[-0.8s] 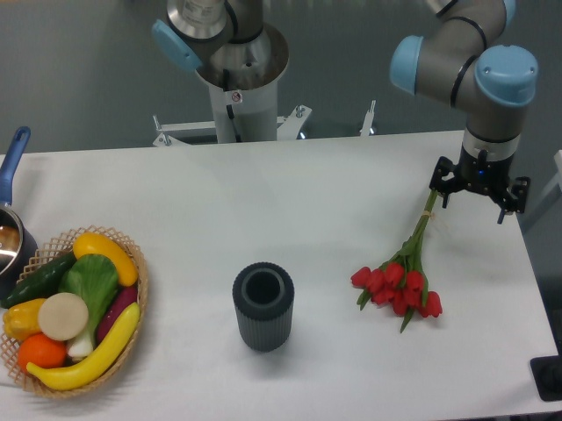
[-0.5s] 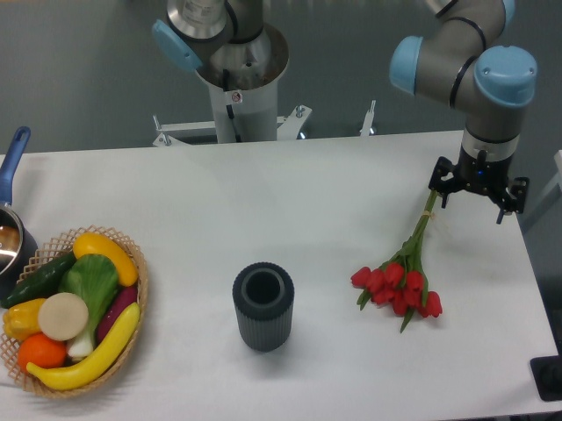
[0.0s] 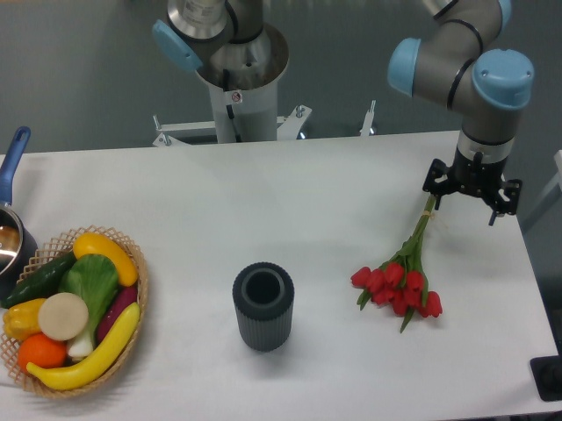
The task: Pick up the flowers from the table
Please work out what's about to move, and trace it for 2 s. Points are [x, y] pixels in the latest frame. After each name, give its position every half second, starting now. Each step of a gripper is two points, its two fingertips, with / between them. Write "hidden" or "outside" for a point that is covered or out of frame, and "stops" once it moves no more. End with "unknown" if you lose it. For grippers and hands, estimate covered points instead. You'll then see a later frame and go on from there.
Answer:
bunch of red tulips: [403, 272] [403, 272] [403, 272] [405, 271] [416, 264]
gripper: [490, 221]/[440, 207] [462, 230]/[417, 214] [442, 240]/[402, 222] [421, 237]/[410, 231] [423, 229]/[421, 229]

